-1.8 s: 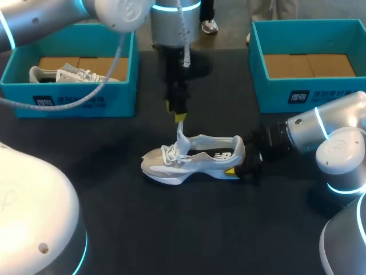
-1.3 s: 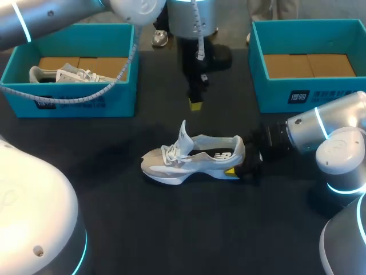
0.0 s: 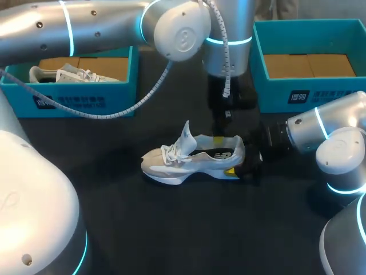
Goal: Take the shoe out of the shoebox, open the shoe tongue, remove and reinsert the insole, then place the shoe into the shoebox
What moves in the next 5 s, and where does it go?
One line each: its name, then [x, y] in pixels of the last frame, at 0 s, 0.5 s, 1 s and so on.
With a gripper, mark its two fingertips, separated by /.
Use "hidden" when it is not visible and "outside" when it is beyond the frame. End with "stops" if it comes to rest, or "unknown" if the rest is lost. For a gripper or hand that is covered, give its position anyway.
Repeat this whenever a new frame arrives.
robot's left gripper: [217, 142]/[217, 143] [217, 142]/[217, 143] [215, 148]/[215, 148] [217, 154]/[217, 154] [214, 160]/[214, 161] [213, 165]/[213, 165] [213, 162]/[212, 168] [213, 162]/[212, 169] [209, 165]/[209, 166] [208, 161]/[208, 162] [206, 155]/[206, 156]

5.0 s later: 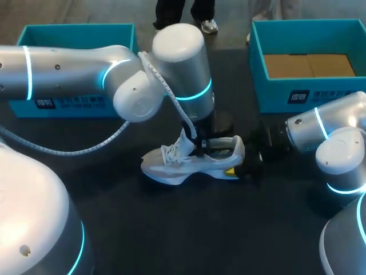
robot's left gripper: [206, 155]/[206, 156] [203, 150]/[203, 151] [205, 146]/[205, 147] [209, 142]/[209, 143] [214, 140]/[214, 141] [215, 137]/[215, 143] [215, 128]/[213, 148] [214, 127]/[213, 150] [214, 130]/[215, 150] stops

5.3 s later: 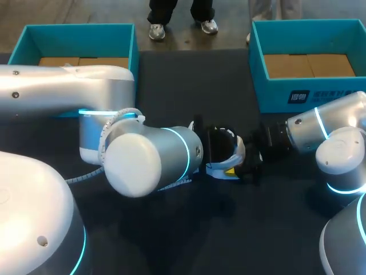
blue and black insole: [202, 147] [202, 147] [202, 147] [203, 146] [212, 141] [223, 133] [231, 122] [233, 117] [234, 111] [237, 101] [237, 89]
robot's left gripper: [214, 133]/[216, 148] [217, 131]/[218, 145] [219, 134]/[219, 139] [220, 134]/[220, 136] [227, 128]/[227, 130] [236, 120]/[237, 122] [247, 106]/[248, 108] [248, 98]/[248, 99] [249, 92]/[249, 93] [251, 79]/[252, 80] [251, 63]/[251, 64]

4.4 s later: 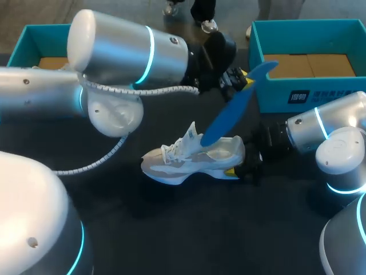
blue and black insole: [237, 104] [238, 89] [232, 87] [229, 85] [230, 81] [229, 78] [220, 81] [207, 77] [221, 70] [233, 69] [243, 67]
robot's left gripper: [251, 82]/[252, 83] [252, 66]/[253, 67] [243, 63]/[243, 64] [238, 64]/[237, 64] [238, 63]/[237, 64] [240, 49]/[239, 49] [228, 54]/[227, 54] [217, 49]/[216, 49] [231, 41]/[230, 41] [242, 40]/[242, 40] [255, 34]/[255, 35]

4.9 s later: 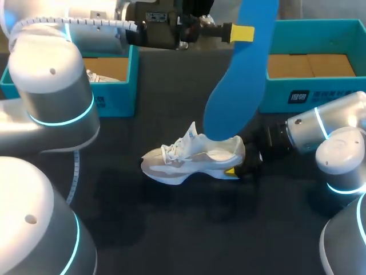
blue and black insole: [242, 68] [246, 67] [243, 68] [240, 67] [232, 78] [226, 88] stops
robot's left gripper: [253, 34]/[253, 34] [255, 33]/[255, 34] [250, 37]/[251, 37] [248, 27]/[248, 27] [240, 45]/[240, 44] [229, 51]/[229, 50] stops
robot's right gripper: [225, 173]/[224, 153] [225, 173]/[224, 153] [225, 173]/[224, 153] [225, 173]/[224, 153] [225, 173]/[224, 153] [225, 173]/[224, 153] [225, 173]/[224, 153] [225, 174]/[224, 153] [225, 175]/[224, 153] [229, 170]/[228, 148] [237, 165]/[237, 145]

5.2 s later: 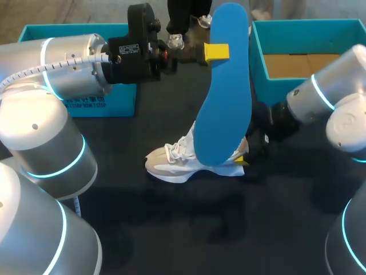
white and beige sneaker: [197, 158] [197, 158] [197, 158] [197, 158] [197, 158] [197, 158] [197, 158] [197, 158] [197, 158] [197, 158] [193, 151]
robot's right gripper: [237, 163]/[238, 142] [241, 161]/[242, 139] [242, 156]/[243, 132] [240, 152]/[240, 127] [239, 150]/[238, 125] [238, 150]/[238, 125] [226, 139]/[225, 114] [217, 147]/[215, 124] [215, 149]/[214, 138] [215, 145]/[214, 144] [213, 142]/[213, 141]

